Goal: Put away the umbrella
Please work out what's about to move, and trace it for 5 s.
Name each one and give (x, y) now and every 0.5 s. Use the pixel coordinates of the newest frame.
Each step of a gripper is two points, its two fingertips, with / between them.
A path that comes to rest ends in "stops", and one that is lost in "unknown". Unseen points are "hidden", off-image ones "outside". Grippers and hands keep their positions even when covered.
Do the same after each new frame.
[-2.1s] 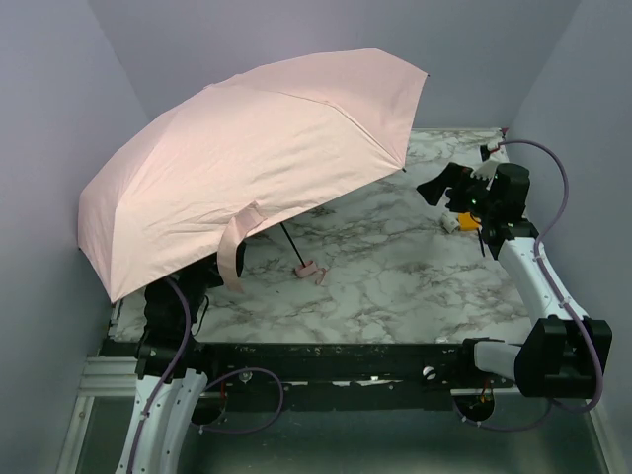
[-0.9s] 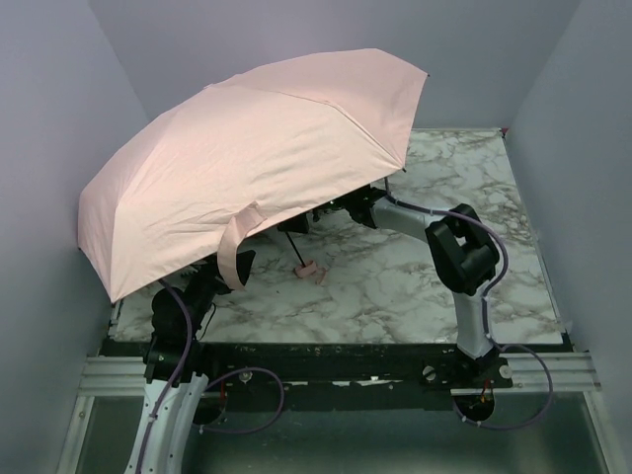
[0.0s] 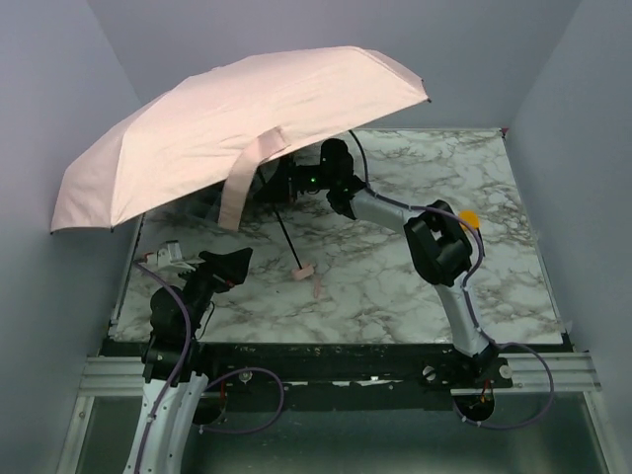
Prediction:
pink folding umbrella: (244, 146) (278, 107) (304, 117) (315, 120) (329, 128) (338, 124) (341, 119) (341, 121) (341, 123) (345, 129) (353, 139)
robot's left gripper: (228, 254)/(250, 247) (231, 212)/(252, 209) (263, 161)/(275, 166) (307, 133)/(317, 142) (317, 126)/(321, 128) (322, 124)/(323, 124) (338, 129)/(339, 129) (338, 127)/(338, 128) (336, 136)/(335, 145) (335, 129)/(339, 134) (339, 125)/(340, 125)
robot's right gripper: (253, 200)/(253, 199) (273, 173)/(273, 172) (303, 177)/(303, 176) (314, 189)/(314, 188) (314, 194)/(314, 193) (320, 185)/(322, 181) (321, 195)/(323, 180) (331, 187)/(328, 184) (328, 172)/(328, 171) (333, 168)/(333, 168) (335, 171)/(335, 170)

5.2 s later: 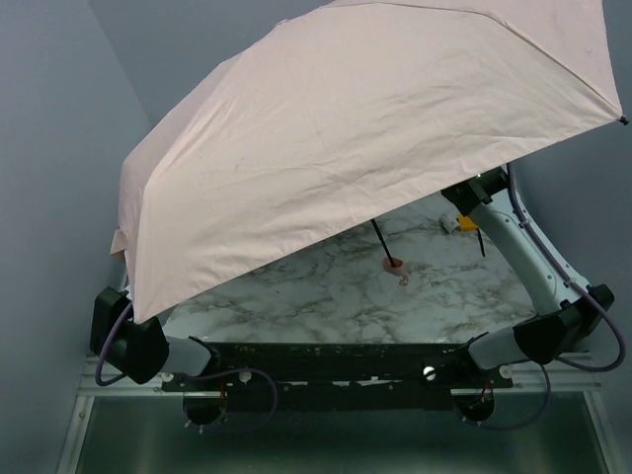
pink folding umbrella: (355, 143) (355, 183) (356, 219) (357, 198) (355, 170) (354, 161) (354, 163) (354, 161) (354, 154) (355, 166) (351, 164)
robot's left gripper: (342, 127)/(342, 127) (351, 152)/(351, 153) (352, 167)/(352, 167) (350, 160)/(350, 161) (324, 143)/(329, 159) (300, 110)/(304, 116) (301, 93)/(303, 92) (300, 85)/(302, 84) (299, 81)/(300, 81) (305, 81)/(305, 81) (319, 111)/(319, 112)
robot's right gripper: (335, 178)/(336, 173) (335, 204)/(328, 194) (336, 204)/(329, 196) (330, 204)/(329, 202) (329, 205)/(328, 204) (328, 203)/(328, 202) (328, 200)/(328, 199) (328, 200)/(328, 199) (328, 199)/(328, 198) (328, 195)/(328, 194) (336, 191)/(336, 190)

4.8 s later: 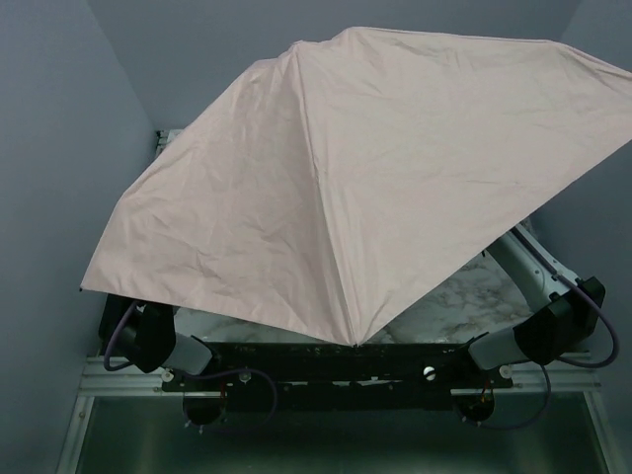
pink folding umbrella: (355, 176) (345, 150) (349, 144) (366, 155) (359, 151) (337, 142) (339, 142) (351, 156) (353, 165) (348, 162) (345, 164)
robot's left gripper: (313, 93)/(313, 93) (331, 125)/(331, 125) (344, 145)/(344, 144) (362, 170)/(363, 169) (352, 155)/(352, 154) (339, 136)/(340, 135) (344, 140)/(345, 140) (364, 172)/(365, 171) (363, 186)/(366, 184) (364, 206)/(371, 205) (349, 186)/(362, 183)
robot's right gripper: (330, 193)/(330, 192) (338, 192)/(338, 192) (345, 197)/(345, 197) (351, 193)/(354, 192) (353, 204)/(359, 193) (355, 219)/(356, 216) (357, 204)/(357, 204) (357, 186)/(357, 186) (360, 197)/(360, 196) stops

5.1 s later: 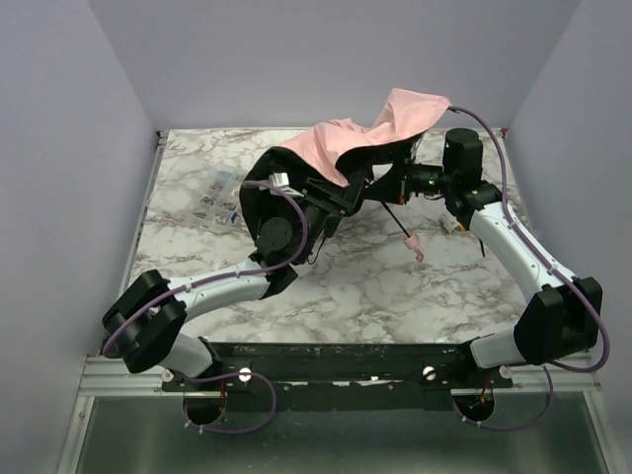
pink folding umbrella: (345, 165) (353, 160) (359, 155) (354, 148) (334, 135) (342, 137) (349, 141) (354, 147) (359, 153) (362, 160) (377, 166)
robot's left gripper: (350, 173)/(363, 170) (360, 173)/(371, 167) (365, 170)/(368, 169) (362, 163)/(366, 162) (335, 143)/(338, 142) (341, 146)/(344, 145) (352, 154)/(355, 153) (371, 179)/(375, 179) (364, 172)/(367, 172) (355, 218)/(370, 227) (308, 259)/(322, 298)
robot's right gripper: (361, 194)/(361, 194) (362, 192)/(362, 191) (362, 191)/(363, 190) (364, 194)/(368, 189) (367, 205)/(369, 201) (365, 207)/(365, 206) (366, 211)/(366, 211) (370, 199)/(370, 198) (371, 201)/(371, 201) (386, 180)/(386, 179) (398, 173)/(399, 172)

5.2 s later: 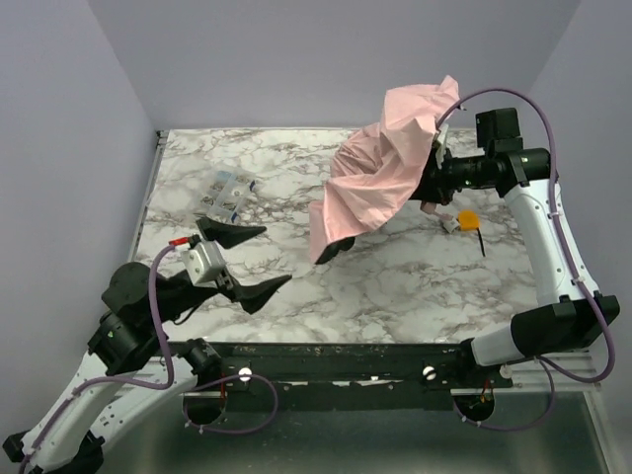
pink folding umbrella: (383, 168) (397, 157) (391, 151) (386, 156) (391, 150) (395, 147) (397, 146) (395, 151) (407, 190) (389, 224) (372, 249)
robot's left gripper: (270, 231)/(293, 275) (284, 231)/(303, 263) (281, 228)/(302, 264) (294, 239)/(307, 276) (314, 226)/(323, 261) (323, 234)/(329, 258) (325, 232)/(329, 245) (323, 232)/(323, 232) (310, 218)/(310, 218) (292, 214)/(292, 214) (292, 212)/(292, 212)
robot's right gripper: (406, 194)/(406, 193) (419, 169)/(419, 168) (424, 156)/(424, 155) (414, 158)/(414, 157) (419, 158)/(419, 157) (420, 155)/(420, 154) (423, 158)/(424, 156) (421, 163)/(421, 161) (421, 201)/(421, 200) (395, 251)/(395, 250) (391, 256)/(391, 255)

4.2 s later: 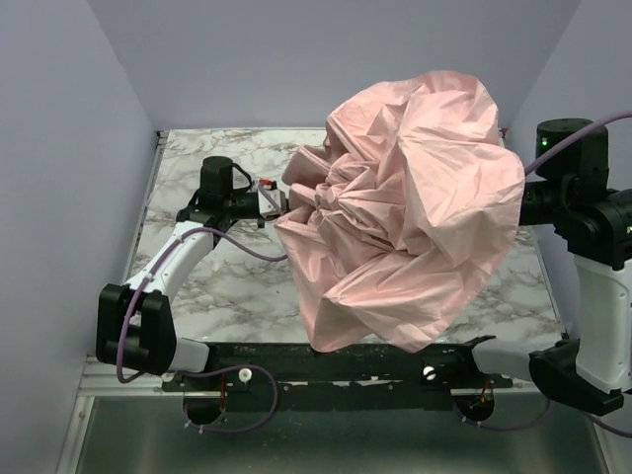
pink folding umbrella: (399, 210) (381, 235) (364, 261) (351, 287) (344, 299) (338, 286) (338, 264) (346, 260) stops
robot's left gripper: (300, 206)/(300, 207) (292, 209)/(292, 209) (292, 200)/(292, 201) (296, 193)/(296, 193) (313, 201)/(313, 201) (325, 184)/(325, 184) (335, 181)/(335, 181) (335, 180)/(335, 180) (339, 146)/(338, 161) (297, 85)/(320, 117) (317, 200)/(322, 237)
robot's right gripper: (415, 226)/(415, 224) (382, 264)/(382, 263) (391, 275)/(391, 274) (383, 308)/(382, 307) (378, 308)/(377, 307) (366, 293)/(365, 292) (365, 278)/(364, 278) (370, 280)/(370, 280) stops

